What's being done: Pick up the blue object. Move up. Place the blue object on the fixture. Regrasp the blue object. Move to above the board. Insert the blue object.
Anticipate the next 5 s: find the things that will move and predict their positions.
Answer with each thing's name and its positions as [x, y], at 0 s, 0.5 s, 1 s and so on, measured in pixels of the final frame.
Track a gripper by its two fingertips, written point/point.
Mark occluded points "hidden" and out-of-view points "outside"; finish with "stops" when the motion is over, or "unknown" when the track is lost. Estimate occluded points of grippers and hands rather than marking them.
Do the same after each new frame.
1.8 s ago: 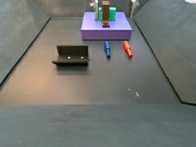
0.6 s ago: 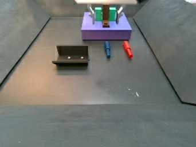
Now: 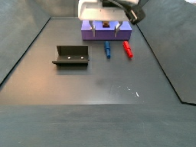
blue peg: [107, 49] [107, 49] [107, 49] [107, 49] [107, 49] [107, 48] [107, 45] [107, 40] [100, 38] [90, 37] [80, 37]
gripper: [94, 35]/[113, 36] [96, 45]/[114, 46] [96, 46]/[114, 46] [96, 45]/[114, 46] [101, 45]/[109, 45] [101, 45]/[109, 45] [101, 44]/[109, 44] [101, 36]/[109, 36] [95, 34]/[104, 35] [84, 32]/[93, 33] [74, 29]/[84, 31]

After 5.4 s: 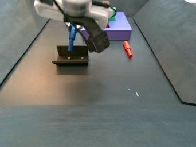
blue peg: [72, 37] [69, 41] [73, 47] stops
gripper: [67, 29]/[77, 31] [61, 30]/[72, 31] [68, 37]/[78, 39] [67, 38]/[77, 40] [68, 40]/[77, 41] [62, 39]/[84, 42] [56, 33]/[80, 38] [53, 34]/[77, 37] [53, 32]/[77, 35] [54, 30]/[77, 32] [58, 35]/[81, 36]

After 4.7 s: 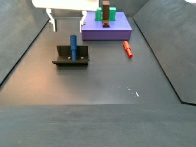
blue peg: [73, 48] [73, 48] [73, 48] [73, 48] [73, 48] [73, 48] [75, 47] [77, 47] [75, 47] [73, 38] [67, 6]
gripper: [55, 31]/[79, 32] [60, 38]/[82, 39] [62, 38]/[84, 39] [63, 38]/[85, 39] [65, 40]/[86, 42] [64, 41]/[86, 43] [71, 41]/[81, 42] [71, 41]/[81, 42] [69, 40]/[79, 41] [67, 34]/[78, 36] outside

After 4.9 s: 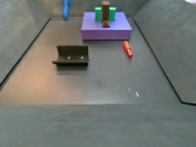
blue peg: [67, 6] hidden hidden hidden hidden hidden hidden hidden [105, 0] stops
gripper: outside/[73, 1] outside outside outside outside outside outside outside outside outside outside

